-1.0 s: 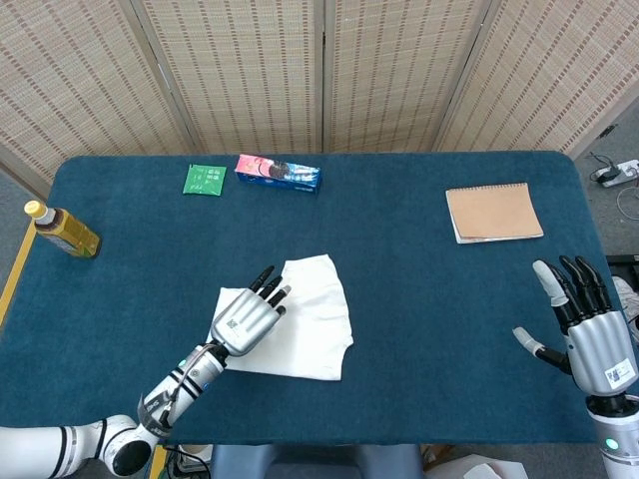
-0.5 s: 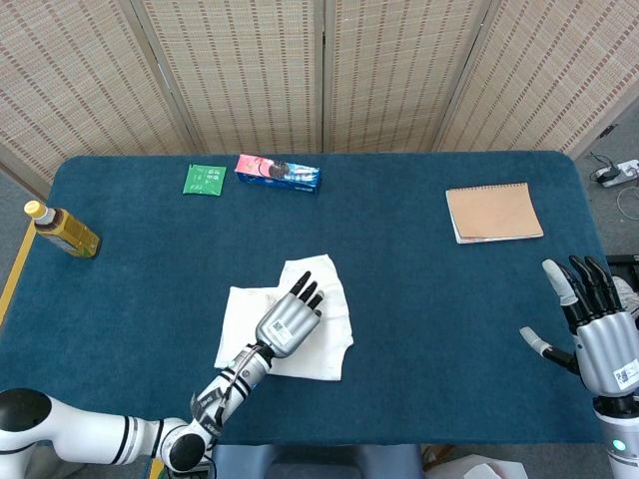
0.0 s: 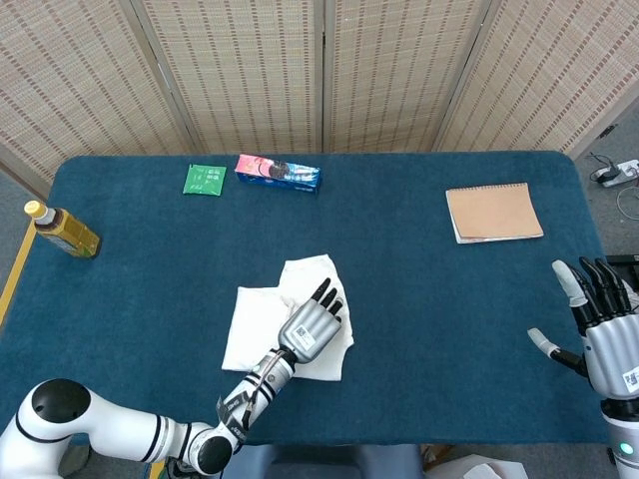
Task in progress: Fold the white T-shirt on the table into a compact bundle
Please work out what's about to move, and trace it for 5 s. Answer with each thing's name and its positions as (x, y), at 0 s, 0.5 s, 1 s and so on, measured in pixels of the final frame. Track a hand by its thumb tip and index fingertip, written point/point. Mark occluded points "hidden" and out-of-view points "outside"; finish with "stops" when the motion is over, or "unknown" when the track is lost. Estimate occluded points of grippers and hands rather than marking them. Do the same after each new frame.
left robot hand: (326, 327)/(339, 316) (336, 327)/(356, 309) (340, 326)/(363, 299) (325, 333)/(338, 296) (312, 350)/(307, 312) (320, 383)/(315, 350) (313, 379)/(308, 347) (259, 351)/(272, 303) (242, 356)/(261, 304) (224, 353)/(239, 298) (194, 348)/(201, 289)
right robot hand: (530, 331)/(555, 263) (533, 331)/(560, 263) (533, 331)/(560, 263) (529, 331)/(557, 263) (528, 331)/(556, 263) (525, 330)/(552, 263) (525, 330)/(551, 263) (524, 332)/(538, 266) (518, 336)/(522, 270) (475, 351)/(457, 301) (406, 372)/(369, 341)

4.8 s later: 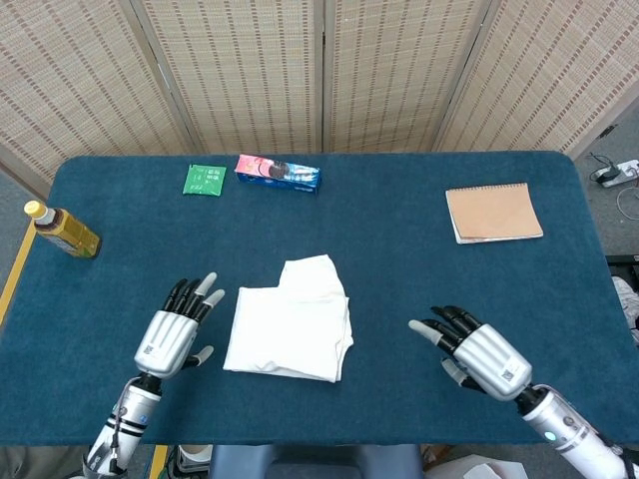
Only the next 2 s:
left robot hand: (212, 348)/(223, 291) (175, 348)/(177, 288) (169, 352)/(168, 290) stops
right robot hand: (444, 362)/(410, 323) (360, 382)/(323, 362) (330, 384)/(304, 376) (342, 381)/(316, 372) (349, 376)/(323, 366)

